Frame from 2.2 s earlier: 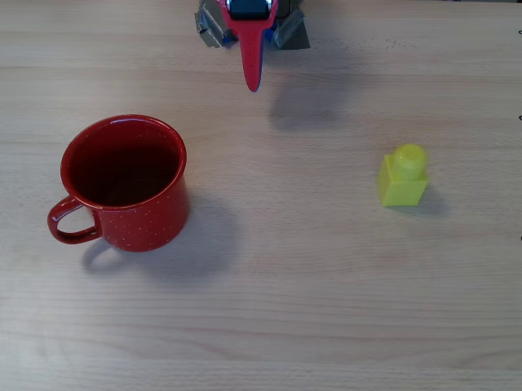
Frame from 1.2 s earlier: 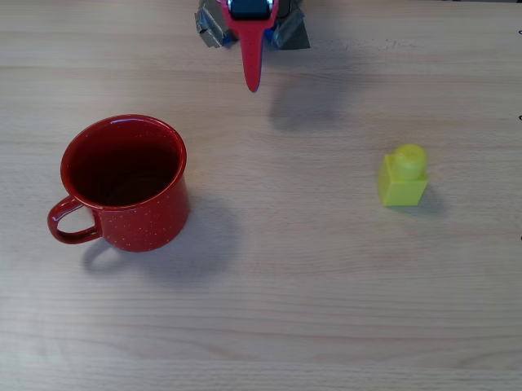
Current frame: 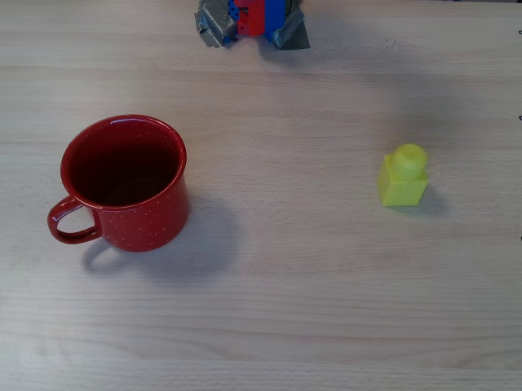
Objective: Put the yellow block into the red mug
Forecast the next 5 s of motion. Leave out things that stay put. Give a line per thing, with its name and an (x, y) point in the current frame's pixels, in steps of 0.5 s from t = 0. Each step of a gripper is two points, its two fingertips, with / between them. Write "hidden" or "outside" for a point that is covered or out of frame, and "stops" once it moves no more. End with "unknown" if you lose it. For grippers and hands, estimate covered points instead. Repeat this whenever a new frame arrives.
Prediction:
yellow block: (403, 175) (403, 175) (403, 175) (403, 175) (403, 175) (403, 175) (403, 175) (401, 172) (398, 163) (394, 156) (390, 139)
red and blue gripper: outside (386, 11)/(385, 10) (402, 57)/(399, 54) (418, 104)/(407, 84) (433, 151)/(406, 94) (423, 175)/(400, 110) (415, 195)/(396, 127) (411, 199)/(394, 138) (408, 191)/(394, 143) (404, 184)/(393, 147) (399, 169)/(388, 131)

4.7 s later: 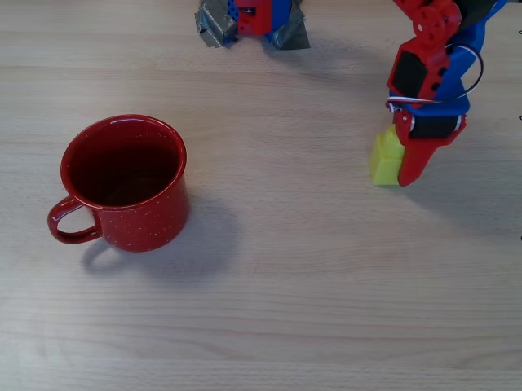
yellow block: (393, 156) (388, 129) (386, 73) (329, 59) (263, 52) (164, 73) (102, 89) (116, 117) (128, 163) (125, 190) (127, 197)
red and blue gripper: (403, 184)/(392, 147) (397, 160)/(386, 121) (400, 105)/(385, 72) (344, 93)/(333, 63) (277, 87)/(274, 59) (170, 109)/(184, 79) (103, 125)/(128, 95) (118, 150)/(141, 118) (107, 175)/(144, 131) (92, 181)/(141, 134) (103, 178)/(140, 134)

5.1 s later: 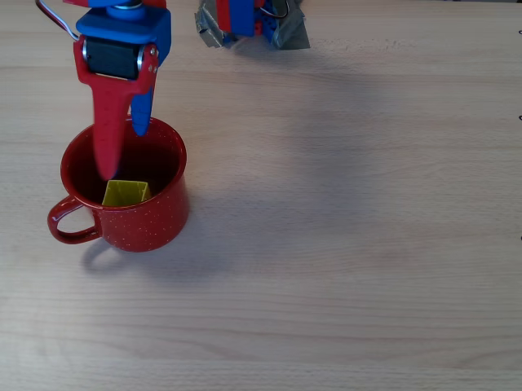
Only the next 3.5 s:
red and blue gripper: (107, 178)/(140, 134) (139, 134)/(147, 133) (179, 98)/(185, 98) (260, 31)/(261, 33) (254, 68)/(255, 70) (252, 89)/(253, 90) stops

